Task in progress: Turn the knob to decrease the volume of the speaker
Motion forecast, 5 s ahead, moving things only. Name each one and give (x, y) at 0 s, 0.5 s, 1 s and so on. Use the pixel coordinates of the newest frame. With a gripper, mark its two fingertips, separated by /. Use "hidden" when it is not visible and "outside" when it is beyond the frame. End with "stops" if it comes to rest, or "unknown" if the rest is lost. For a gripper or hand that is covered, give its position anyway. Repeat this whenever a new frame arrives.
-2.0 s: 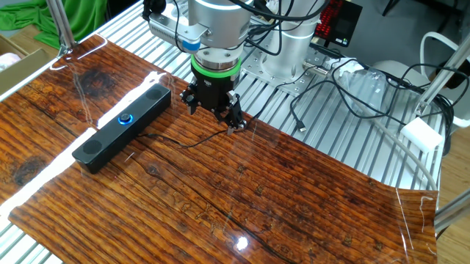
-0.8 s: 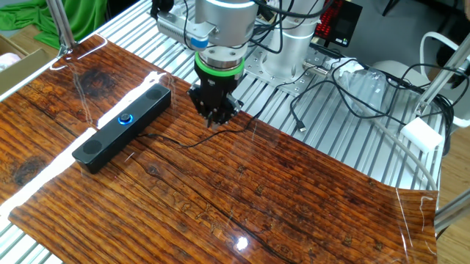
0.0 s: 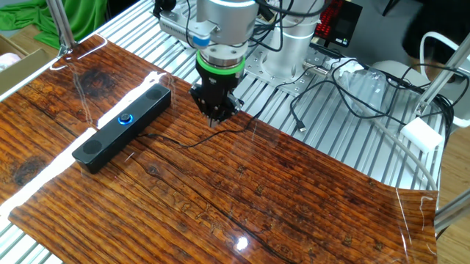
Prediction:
gripper: (214, 124)/(214, 124) (207, 120)/(207, 120) stops

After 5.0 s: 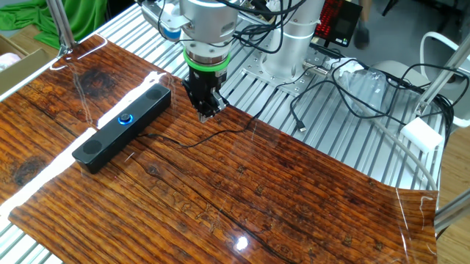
gripper: (205, 118)/(205, 118) (204, 119)/(204, 119) (202, 116)/(202, 116) (192, 105)/(192, 105) (181, 94)/(181, 94) (171, 89)/(171, 89) (164, 86)/(164, 86) (151, 84)/(151, 84) (137, 91)/(137, 91) (135, 100)/(135, 100) (137, 104)/(137, 104)

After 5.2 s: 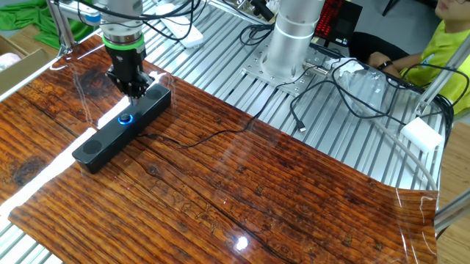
gripper: (136, 105)/(136, 105) (137, 104)/(137, 104) (137, 104)/(137, 104) (136, 104)/(136, 104) (136, 104)/(136, 104) (136, 104)/(136, 104) (137, 104)/(137, 104) (135, 103)/(135, 103) (133, 104)/(133, 104) (127, 109)/(127, 109) (127, 113)/(127, 113)

